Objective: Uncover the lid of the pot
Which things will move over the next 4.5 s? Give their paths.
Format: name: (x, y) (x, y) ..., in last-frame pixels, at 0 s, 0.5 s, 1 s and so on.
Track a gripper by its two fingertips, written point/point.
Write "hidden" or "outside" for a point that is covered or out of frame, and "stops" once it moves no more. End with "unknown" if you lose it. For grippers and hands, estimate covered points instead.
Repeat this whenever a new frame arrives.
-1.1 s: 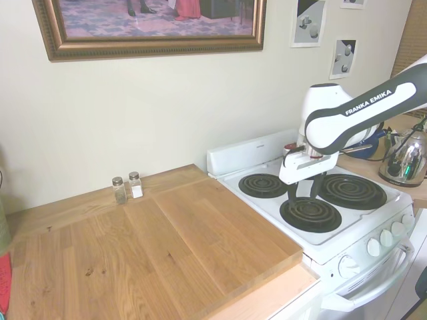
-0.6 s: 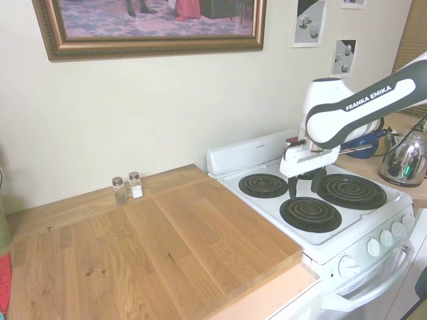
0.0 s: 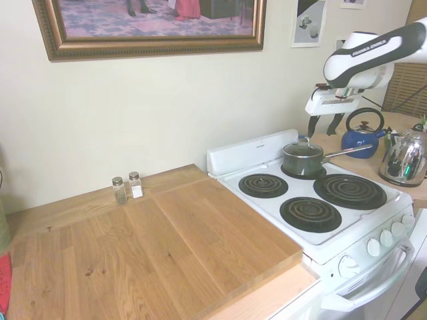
glass pot lid: (303, 149) (303, 149) (303, 149) (302, 148) (305, 144) (285, 149) (250, 159) (220, 185) (212, 198) (213, 201)
robot gripper: (310, 137)/(328, 135) (298, 141)/(311, 139) (299, 143)/(308, 142) (302, 144)/(306, 144) (305, 141)/(308, 140) (284, 144)/(287, 143) (247, 155)/(250, 153) (217, 180)/(220, 178) (213, 195)/(217, 193) (219, 199)/(223, 198)

